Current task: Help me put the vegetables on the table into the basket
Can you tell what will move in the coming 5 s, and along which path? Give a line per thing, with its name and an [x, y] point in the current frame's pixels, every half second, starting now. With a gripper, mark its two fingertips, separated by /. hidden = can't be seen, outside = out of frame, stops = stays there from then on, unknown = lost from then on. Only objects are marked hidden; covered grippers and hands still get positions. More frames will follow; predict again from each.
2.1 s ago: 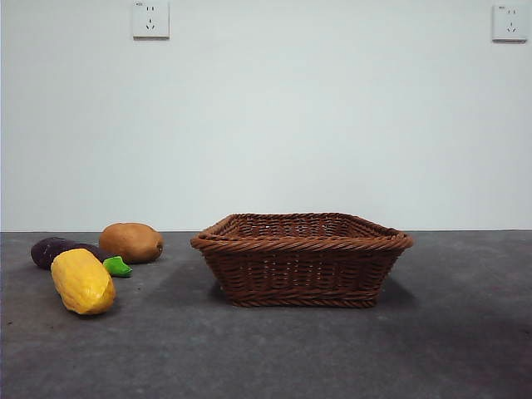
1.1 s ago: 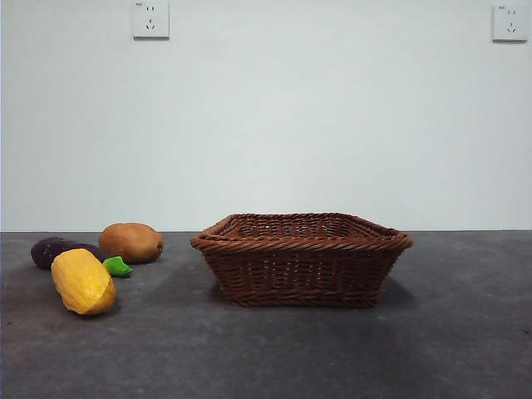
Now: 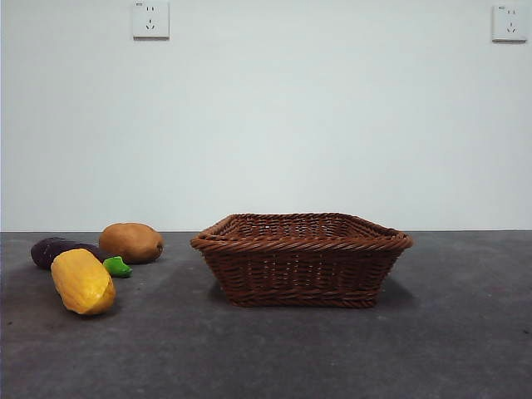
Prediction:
brown wicker basket: [302, 259] [302, 259] [302, 259] [302, 259] [304, 256] [331, 205] [365, 16] [373, 24] [375, 27] [378, 33] [355, 92]
yellow corn cob: [82, 281] [82, 281] [82, 281] [82, 281] [82, 281] [82, 281] [82, 281] [82, 281] [87, 282] [86, 195] hidden
left gripper: outside outside outside outside outside outside [11, 150]/[88, 103] [39, 258]/[128, 231] [49, 288]/[120, 271] [68, 189]/[117, 183] outside
right gripper: outside outside [386, 82]/[452, 125] [340, 206]/[400, 231] [354, 236]/[366, 238] [352, 194]/[362, 195] outside outside outside outside [339, 109]/[349, 109]

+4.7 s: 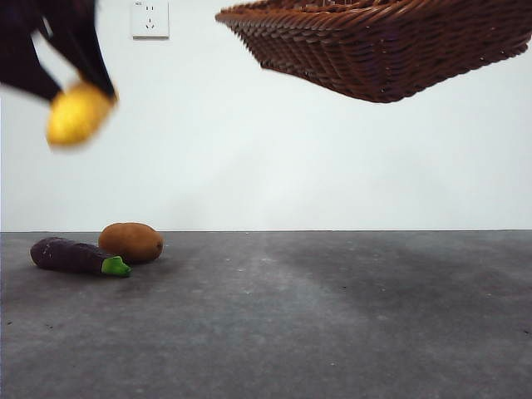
brown wicker basket: [380, 38] [333, 137] [298, 141] [274, 146] [319, 140] [378, 114] [384, 98] [377, 95] [371, 91] [371, 91] [374, 126]
yellow corn cob: [80, 113] hidden hidden [294, 125] [314, 140] hidden [416, 91] [413, 87] [412, 85] [414, 85] [408, 117]
brown potato: [130, 243] [130, 243] [130, 243] [130, 243] [130, 243] [130, 243] [130, 243] [130, 243] [130, 243] [156, 232] [154, 116]
left gripper: [65, 103]/[115, 98] outside outside [278, 125]/[327, 96] [208, 100]/[271, 48] [101, 100]/[169, 72] [93, 185]/[162, 166] [96, 224]/[164, 204] [99, 241]/[165, 222] [134, 248]/[180, 223] [135, 128]/[179, 113]
right gripper: outside [339, 109]/[349, 109] [316, 105]/[326, 105] [298, 105]/[308, 105] [332, 111]/[342, 109] [388, 88]/[398, 87] [395, 69]/[405, 67] [387, 64]/[397, 62] [382, 60]/[392, 58] [381, 59]/[391, 57] [381, 95]/[391, 94]

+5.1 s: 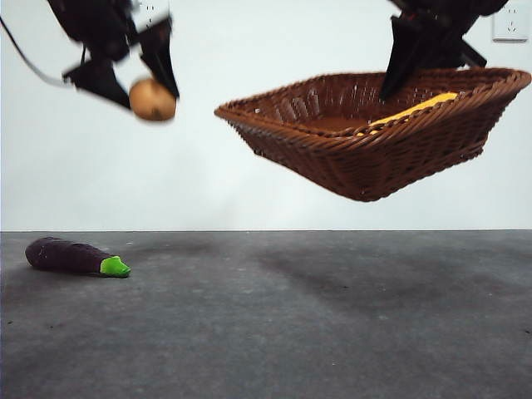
brown wicker basket: [374, 131] [337, 139] [317, 131] [313, 133] [376, 140] [383, 140] [384, 141] [384, 141] [384, 141] [369, 147] [271, 227]
yellow corn cob: [407, 121] hidden hidden hidden [402, 136] [415, 135] [416, 135] [417, 135] [417, 135] [398, 143] [303, 215]
brown potato: [153, 100] [258, 5] [290, 97] [278, 112] [341, 128] [354, 125] [355, 125] [357, 125] [357, 125] [337, 133] [226, 207]
purple eggplant: [76, 257] [76, 257] [76, 257] [76, 257] [76, 257] [76, 257] [76, 257] [80, 256] [95, 253] [112, 69] [202, 38]
left gripper: [135, 111]/[178, 98] [227, 12]/[282, 2] [275, 113]/[325, 102] [254, 123]/[321, 108] [73, 0]/[142, 12] [53, 150]/[121, 150] [25, 240]/[96, 233] [38, 259]/[98, 247] [72, 255]/[104, 241] [97, 73]/[128, 62] [189, 57]/[210, 19]
right gripper: [381, 100]/[391, 99] [349, 113]/[359, 112] [332, 105]/[342, 104] [326, 106]/[336, 106] [386, 116]/[396, 115] [393, 114]/[403, 113] [392, 112]/[402, 112] [392, 113]/[402, 112] [392, 113]/[402, 112] [379, 121]/[389, 120] [297, 183]/[307, 182]

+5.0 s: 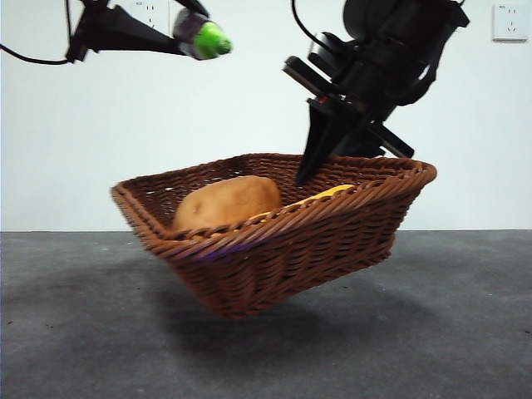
brown wicker basket: [271, 228] [264, 219] [262, 217] [261, 216] [381, 93] [464, 162] [456, 235] [453, 268] stops
brown potato: [227, 208] [214, 196] [209, 190] [210, 190] [318, 73] [436, 143] [438, 211] [440, 242] stops
purple eggplant: [200, 35] [248, 124] [271, 155] [270, 192] hidden hidden hidden hidden hidden hidden hidden
left gripper: [188, 54]/[209, 16] [224, 131]/[255, 107] [243, 147]/[275, 115] [232, 94]/[261, 48] outside outside outside outside outside outside outside
right gripper: [298, 183]/[308, 182] [292, 176]/[302, 175] [290, 174]/[300, 173] [289, 175]/[298, 174] [404, 75]/[414, 75] [492, 135]/[502, 135] [497, 213]/[507, 214] [488, 247]/[522, 255] [493, 171]/[530, 190] outside outside

